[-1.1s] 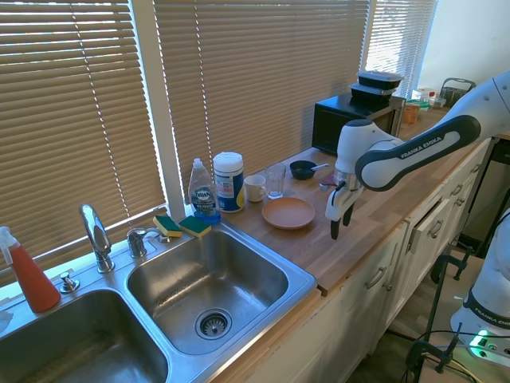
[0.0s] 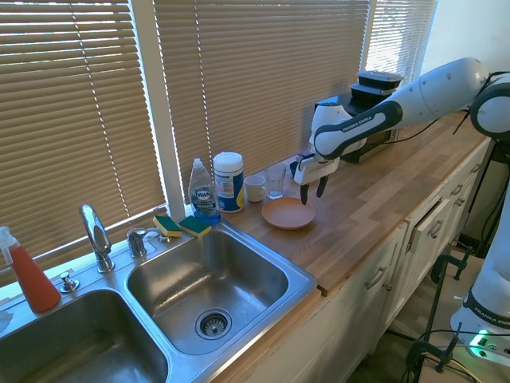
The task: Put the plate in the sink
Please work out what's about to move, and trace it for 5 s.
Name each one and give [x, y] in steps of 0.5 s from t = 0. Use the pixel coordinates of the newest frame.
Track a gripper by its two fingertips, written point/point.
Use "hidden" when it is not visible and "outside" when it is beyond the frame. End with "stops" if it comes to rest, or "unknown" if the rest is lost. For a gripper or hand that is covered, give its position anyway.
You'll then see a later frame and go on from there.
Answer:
orange plate: [288, 213] [288, 213] [288, 213] [285, 215] [282, 217] [281, 218] [264, 223] [246, 229] [229, 249] [214, 278] [205, 307]
gripper: [317, 199]/[304, 206] [309, 202]/[296, 206] [304, 205]/[291, 209] [300, 209]/[291, 212] [297, 212]/[293, 213] [295, 211]/[295, 211] [289, 201]/[289, 201] [262, 209]/[262, 209] [242, 234]/[242, 234] [228, 254]/[228, 254] [217, 283]/[217, 283]

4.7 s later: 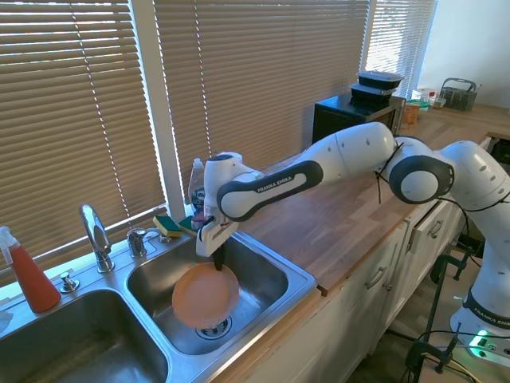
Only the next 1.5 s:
orange plate: [206, 295] [205, 318] [206, 323] [207, 327]
gripper: [220, 269]/[220, 269] [216, 292]/[216, 292] [214, 295]/[214, 295] [213, 284]/[208, 291]

